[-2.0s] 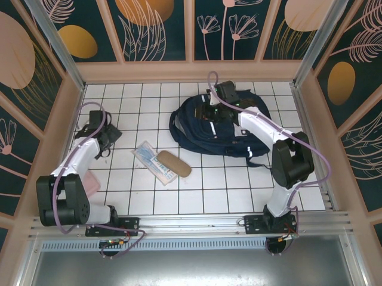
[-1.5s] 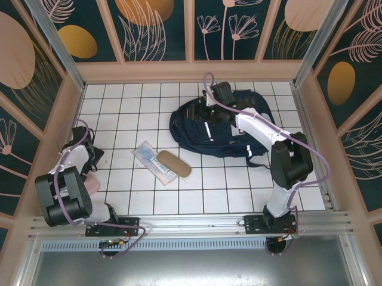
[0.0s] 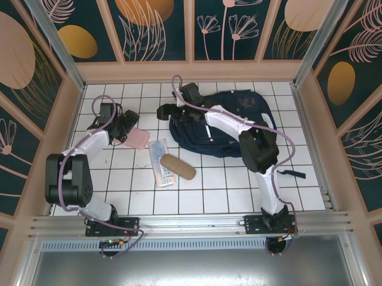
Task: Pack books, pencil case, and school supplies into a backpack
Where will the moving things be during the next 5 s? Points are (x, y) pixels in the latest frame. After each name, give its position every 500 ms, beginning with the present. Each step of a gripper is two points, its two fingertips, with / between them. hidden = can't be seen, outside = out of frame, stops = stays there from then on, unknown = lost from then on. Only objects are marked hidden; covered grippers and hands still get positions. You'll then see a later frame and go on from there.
pink pencil case: (133, 136) (132, 136) (132, 132) (133, 128) (134, 123) (140, 122) (144, 119) (150, 115) (169, 111) (196, 113) (203, 120)
left gripper: (131, 127)/(125, 138) (129, 131)/(124, 141) (129, 131)/(125, 139) (130, 128)/(127, 136) (131, 125)/(130, 132) (136, 125)/(134, 130) (140, 123)/(138, 128) (145, 120)/(143, 124) (163, 116)/(162, 120) (191, 117)/(189, 121) (198, 122)/(197, 126)
right gripper: (160, 111)/(161, 119) (149, 119)/(151, 126) (145, 123)/(147, 130) (145, 125)/(147, 132) (145, 127)/(147, 134) (155, 112)/(156, 120) (172, 111)/(175, 117) (188, 120)/(193, 123) (201, 103)/(202, 106) (210, 95)/(210, 98) (211, 95)/(211, 99)

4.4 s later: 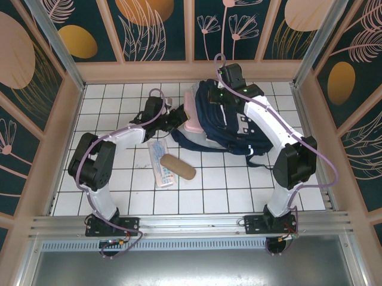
pink pencil case: (195, 112) (202, 118) (206, 122) (207, 124) (207, 125) (207, 126) stops
brown glasses case: (178, 167) (178, 167) (178, 167) (178, 167) (179, 167) (181, 168) (183, 167) (184, 166) (184, 165) (183, 163) (184, 142)
left gripper: (189, 116)/(187, 120) (197, 121)/(195, 125) (202, 123)/(201, 129) (192, 120)/(193, 127) (182, 128)/(181, 137) (180, 146)/(171, 157) (181, 154)/(167, 165) (187, 152)/(171, 159) (189, 155)/(173, 161) (192, 159)/(175, 163) (193, 138)/(176, 142)
right gripper: (210, 95)/(210, 98) (211, 95)/(211, 99) (211, 96)/(211, 100) (210, 98)/(210, 101) (208, 101)/(208, 104) (205, 105)/(205, 109) (204, 108)/(204, 112) (205, 108)/(205, 112) (207, 108)/(207, 112) stops

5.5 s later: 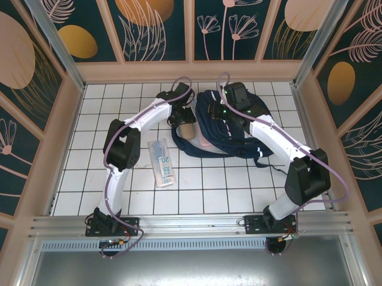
brown glasses case: (186, 122) (187, 123) (188, 125) (189, 126) (192, 128) (195, 133) hidden hidden hidden hidden hidden
clear stationery box: (162, 163) (162, 163) (162, 163) (162, 163) (162, 163) (162, 163) (162, 163) (162, 163) (162, 161) (163, 160) (164, 151)
left gripper: (194, 118)/(177, 122) (194, 118)/(178, 123) (194, 118)/(179, 124) (195, 119)/(180, 124) (195, 121)/(182, 128) (189, 122)/(183, 132) (169, 121)/(171, 130) (157, 148)/(155, 157) (161, 150)/(158, 157) (165, 152)/(162, 157) (164, 144)/(161, 149)
right gripper: (209, 108)/(209, 111) (209, 108)/(209, 112) (209, 108)/(209, 112) (208, 108)/(208, 112) (208, 108)/(208, 112) (207, 108)/(207, 113) (195, 112)/(196, 120) (173, 133)/(175, 142) (170, 143)/(172, 152) (168, 154)/(170, 161) (173, 136)/(176, 144)

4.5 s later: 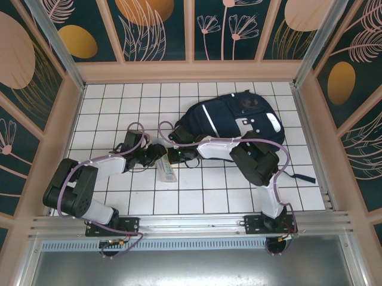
clear stationery box: (163, 160) (164, 151) (167, 141) (170, 136) (182, 124) (195, 123) (208, 124) (209, 125) (209, 126) hidden hidden
left gripper: (165, 152)/(162, 157) (164, 144)/(161, 149) (165, 135)/(162, 140) (168, 129)/(165, 133) (181, 117)/(179, 121) (194, 115)/(192, 119) (207, 115)/(205, 120) (196, 116)/(196, 122) (186, 117)/(188, 125) (179, 99)/(181, 107) (200, 100)/(200, 109)
right gripper: (168, 154)/(169, 161) (173, 136)/(176, 144) (188, 126)/(194, 132) (195, 130)/(199, 132) (212, 105)/(212, 109) (216, 99)/(216, 103) (217, 100)/(217, 104) (209, 107)/(209, 111) (202, 114)/(202, 117) (203, 125)/(203, 133) (213, 143)/(212, 150)

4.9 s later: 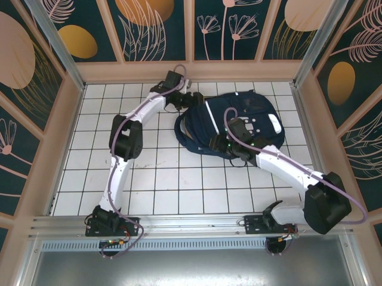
navy backpack: (230, 125) (230, 125) (204, 117) (191, 110) (192, 110) (191, 111) (191, 111) (192, 111) (195, 111) stops
brown glasses case: (192, 132) hidden hidden (210, 136) (221, 131) (217, 132) hidden hidden hidden (231, 126) (231, 126)
left gripper: (200, 98)/(200, 108) (200, 109)/(199, 114) (188, 124)/(187, 128) (193, 134)/(192, 139) (205, 132)/(203, 140) (178, 126)/(172, 136) (162, 126)/(153, 139) (161, 128)/(153, 140) (163, 131)/(157, 139) (164, 134)/(161, 139) (163, 128)/(160, 135)
right gripper: (213, 141)/(211, 148) (217, 153)/(216, 157) (222, 131)/(223, 135) (228, 113)/(230, 116) (228, 104)/(229, 108) (209, 109)/(209, 117) (185, 126)/(186, 134) (174, 136)/(175, 144) (171, 139)/(173, 147) stops

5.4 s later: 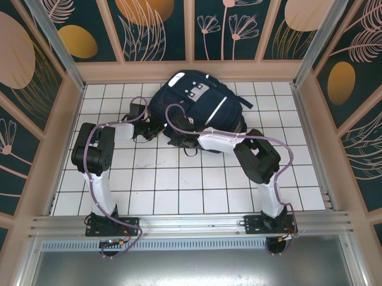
navy backpack: (197, 110) (197, 110) (197, 110) (196, 110) (196, 110) (192, 109) (187, 109) (181, 109) (174, 111) (172, 112) (171, 112)
left gripper: (165, 126)/(163, 129) (164, 126)/(162, 129) (164, 126)/(162, 129) (164, 126)/(162, 129) (164, 126)/(162, 129) (158, 122)/(156, 125) (153, 118)/(151, 121) (145, 118)/(141, 126) (146, 132)/(138, 144) (151, 140)/(147, 146) (149, 138)/(147, 142)
right gripper: (168, 139)/(171, 144) (165, 136)/(167, 141) (165, 137)/(167, 141) (165, 138)/(167, 141) (164, 138)/(166, 141) (183, 141)/(184, 143) (201, 143)/(202, 146) (194, 145)/(195, 148) (161, 147)/(162, 150) (169, 145)/(170, 150) (181, 144)/(183, 151)

